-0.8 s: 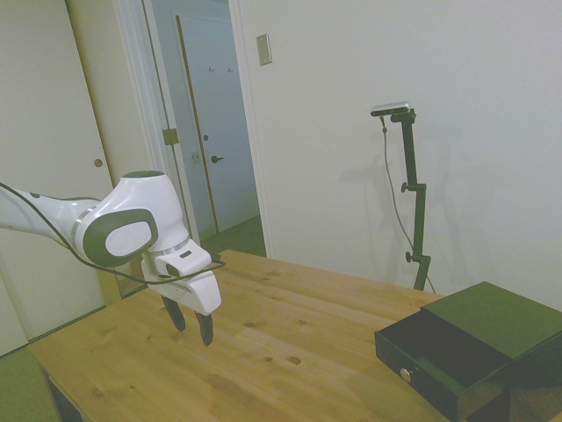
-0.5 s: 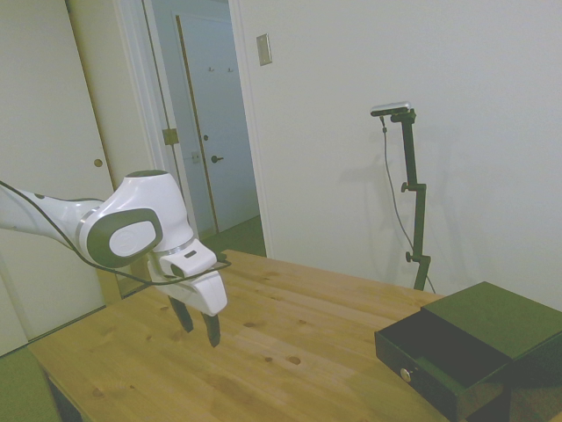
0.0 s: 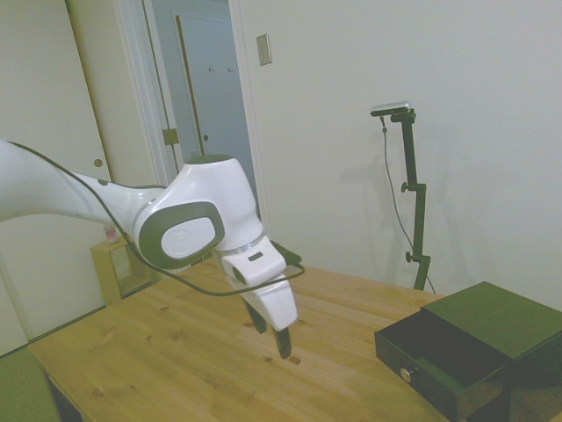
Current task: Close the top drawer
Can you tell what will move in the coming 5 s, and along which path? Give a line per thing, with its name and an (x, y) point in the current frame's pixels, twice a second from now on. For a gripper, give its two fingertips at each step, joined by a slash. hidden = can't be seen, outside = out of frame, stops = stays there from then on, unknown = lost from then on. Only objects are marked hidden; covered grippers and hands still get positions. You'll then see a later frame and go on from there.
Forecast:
black drawer with metal knob: (440, 359) (440, 359) (440, 359) (440, 359) (440, 359) (444, 357) (450, 354) (464, 346) (475, 340) (481, 337) (484, 336)
gripper: (282, 351)/(261, 329) (336, 355)/(313, 327) (366, 359)/(341, 328) (367, 355)/(352, 337) (365, 349)/(359, 341) (380, 355)/(380, 355) (403, 348)/(403, 348) (421, 340)/(421, 340) (441, 341)/(441, 341) (459, 338)/(459, 338) (449, 332)/(449, 332)

